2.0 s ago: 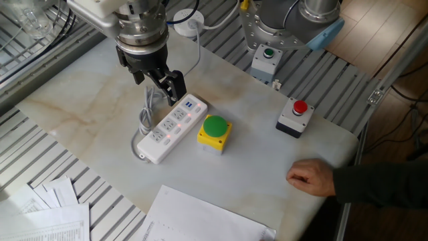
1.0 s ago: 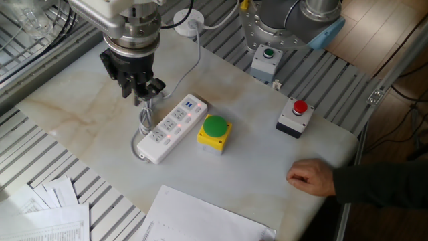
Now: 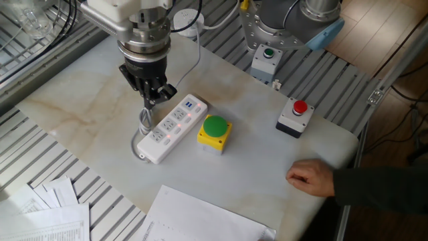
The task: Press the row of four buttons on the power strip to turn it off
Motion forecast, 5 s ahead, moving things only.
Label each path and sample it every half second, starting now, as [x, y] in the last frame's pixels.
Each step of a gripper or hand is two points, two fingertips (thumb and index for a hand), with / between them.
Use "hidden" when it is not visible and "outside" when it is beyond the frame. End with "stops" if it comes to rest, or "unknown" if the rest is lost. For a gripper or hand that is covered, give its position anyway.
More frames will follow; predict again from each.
white power strip: [173, 129] [173, 129] [173, 129] [173, 129] [173, 129] [173, 129] [173, 129] [173, 129] [173, 129] [173, 129] [164, 134]
human hand: [287, 179]/[290, 175] [287, 179]/[290, 175] [288, 176]/[284, 176] [287, 180]/[290, 176] [287, 179]/[290, 176] [265, 157]/[262, 152] [242, 134]/[235, 127] [220, 111]/[208, 102] [219, 109]/[205, 102] [218, 109]/[205, 103] [217, 112]/[203, 106]
gripper: [151, 106]/[150, 106] [145, 100]/[144, 99] [145, 99]/[145, 99] [147, 105]/[146, 105] [153, 116]/[153, 116] [159, 130]/[158, 130] [166, 140]/[166, 140] [169, 144]/[168, 144] [168, 145]/[168, 145] [168, 142]/[168, 142] [170, 134]/[169, 134]

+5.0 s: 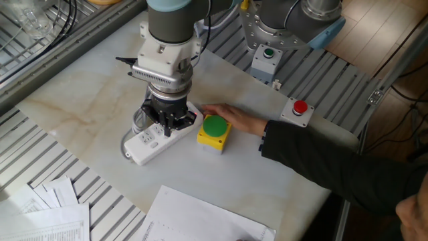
white power strip: [164, 134] [164, 134] [164, 134] [164, 134] [161, 136] [158, 139] [157, 140] stops
human hand: [217, 112]/[203, 106] [216, 112]/[203, 106] [216, 112]/[202, 106] [216, 112]/[201, 107] [216, 114]/[200, 110] [215, 116]/[198, 113] [215, 117]/[197, 114] [215, 117]/[197, 114] [215, 117]/[197, 114] [214, 116]/[199, 115] [216, 117]/[199, 118]
gripper: [170, 134]/[169, 134] [167, 137]/[166, 137] [166, 139]/[166, 139] [166, 140]/[166, 140] [167, 128]/[166, 128] [169, 126]/[168, 126] [171, 134]/[171, 134] [173, 139]/[172, 139] [172, 139]/[172, 139] [174, 137]/[173, 137] [176, 128]/[176, 128]

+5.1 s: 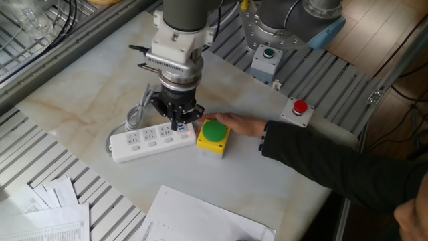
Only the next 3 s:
human hand: [217, 117]/[199, 118] [216, 117]/[201, 123] [216, 111]/[209, 118] [217, 107]/[217, 119] stops
gripper: [176, 128]/[176, 128] [178, 135]/[178, 135] [182, 138]/[181, 138] [183, 138]/[182, 138] [183, 139]/[183, 139] [183, 134]/[183, 133] [171, 124]/[171, 124]

